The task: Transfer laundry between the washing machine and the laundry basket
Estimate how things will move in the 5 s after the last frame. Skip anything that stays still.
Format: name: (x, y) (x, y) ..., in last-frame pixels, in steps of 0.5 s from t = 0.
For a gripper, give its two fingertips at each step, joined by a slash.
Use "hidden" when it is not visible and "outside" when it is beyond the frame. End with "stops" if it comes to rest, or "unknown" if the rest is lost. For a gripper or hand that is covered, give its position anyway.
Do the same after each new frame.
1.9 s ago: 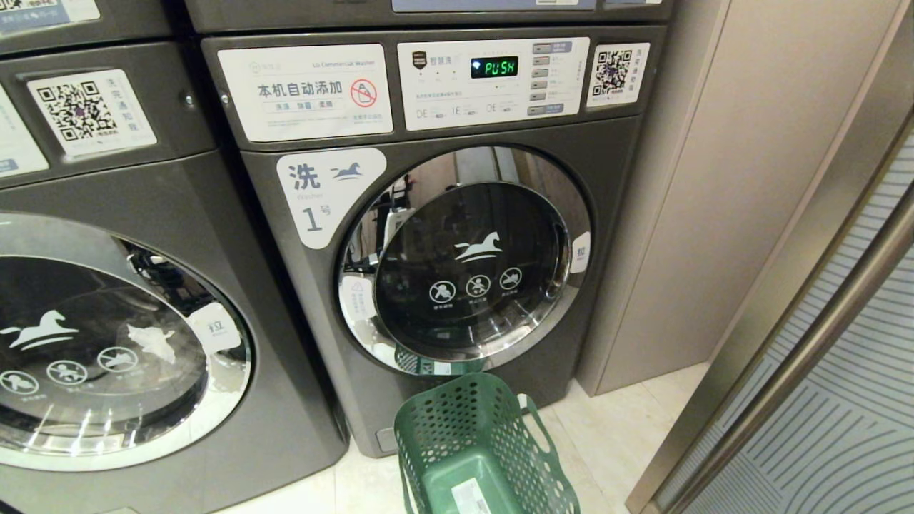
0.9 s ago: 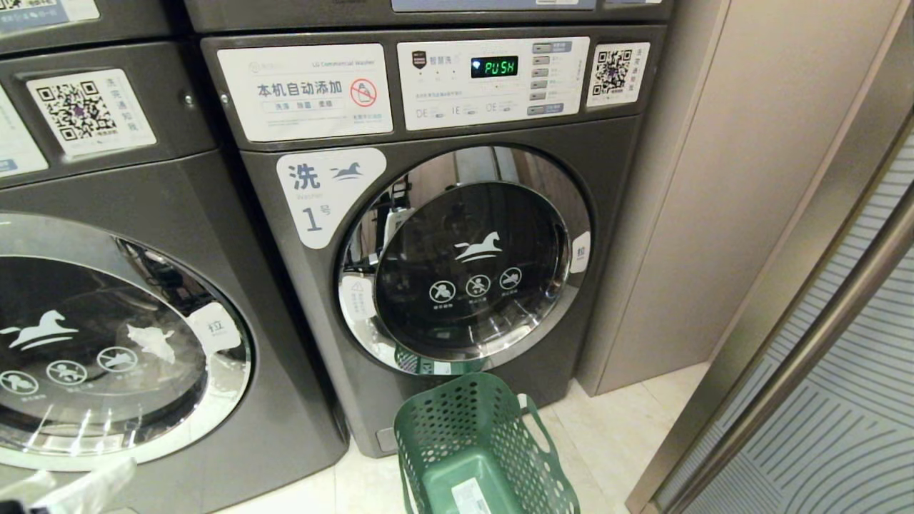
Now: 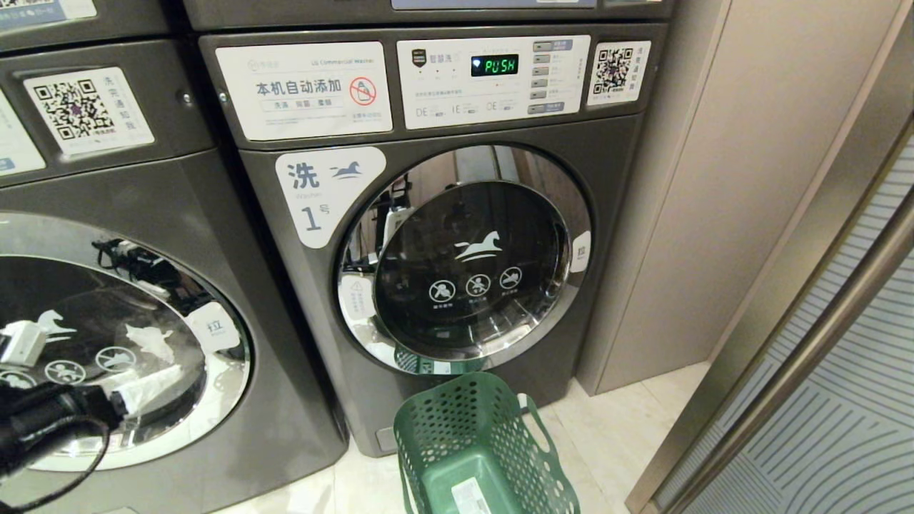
left gripper: (181, 374)/(139, 371) (226, 356)/(182, 347) (232, 350)/(188, 340) (239, 343)/(193, 334) (242, 340)/(197, 332) (241, 346)/(197, 337) (243, 347)/(198, 338) stops

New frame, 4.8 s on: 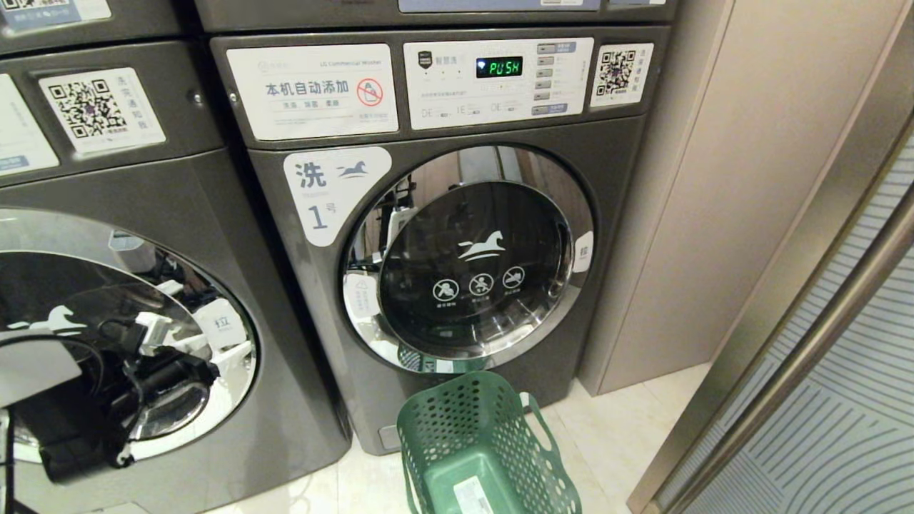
left gripper: (250, 346)/(204, 337) (247, 346)/(202, 338) (246, 344)/(202, 338) (247, 343)/(203, 337) (246, 343)/(201, 336) (240, 341)/(198, 331) (237, 342)/(196, 331) (241, 340)/(198, 330) (240, 348)/(199, 334) (239, 357)/(199, 339) (237, 367)/(200, 343)

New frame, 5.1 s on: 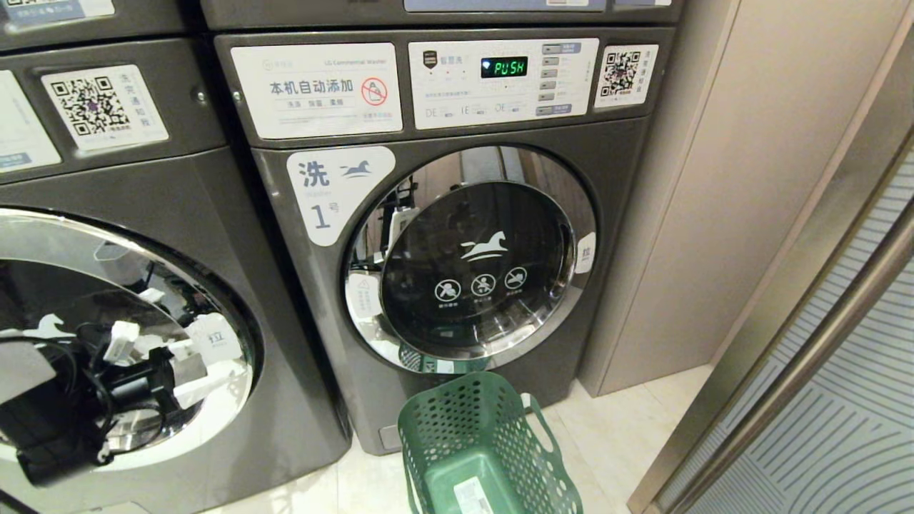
round glass washing machine door: (86, 343) (62, 358) (56, 380) (42, 409) (3, 468) (3, 500) hidden hidden hidden hidden hidden
left gripper: (237, 368)/(200, 344) (204, 387)/(177, 358) outside outside outside outside outside outside outside outside outside

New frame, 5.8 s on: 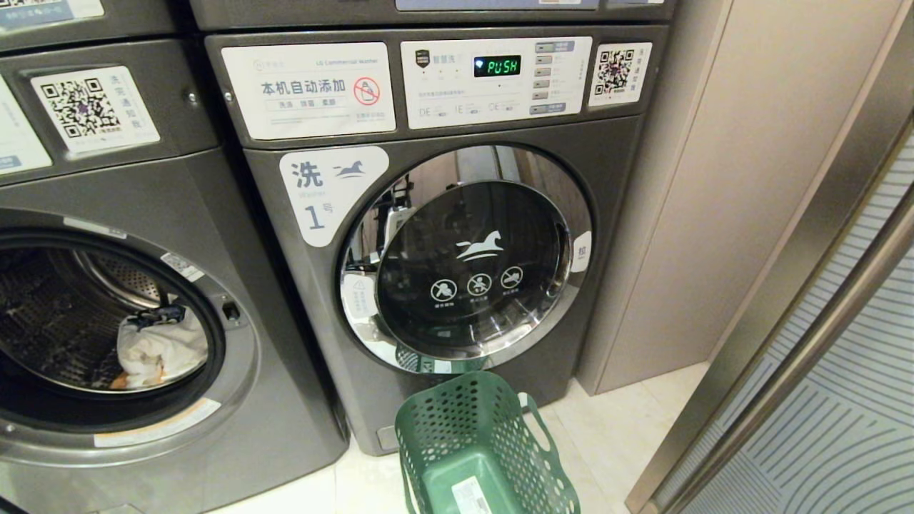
round glass washing machine door: hidden hidden hidden hidden hidden hidden hidden (7, 360) (13, 356) (25, 348) (48, 347)

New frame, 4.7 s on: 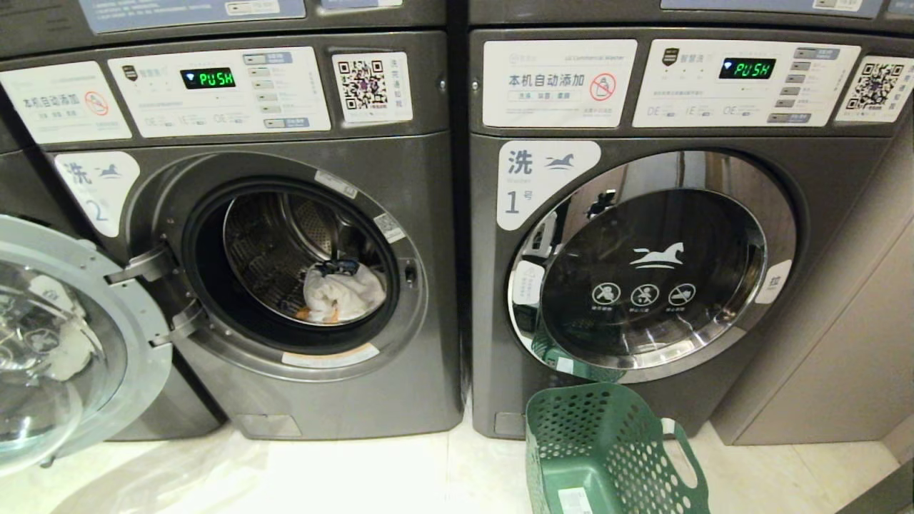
round glass washing machine door: (29, 346) (58, 348) (87, 350) (116, 353) (134, 364) (153, 374) (154, 400) (136, 429) (131, 435) (123, 437) (110, 439)

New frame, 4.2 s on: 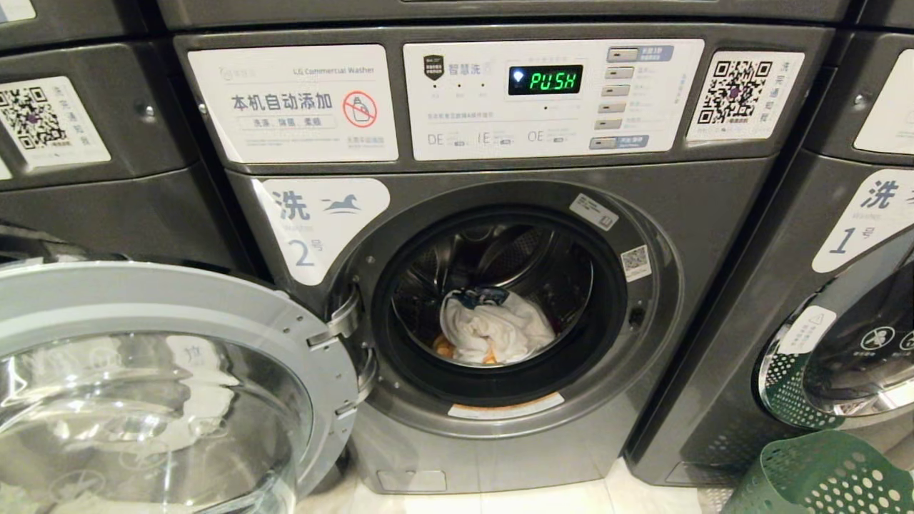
round glass washing machine door: (131, 435) (118, 438) (105, 440) (93, 443) (93, 443) (95, 435) (98, 423) (100, 417) (102, 411) stops
right gripper: outside outside outside outside outside outside outside outside outside (773, 346)/(777, 334) (677, 417)/(682, 406)

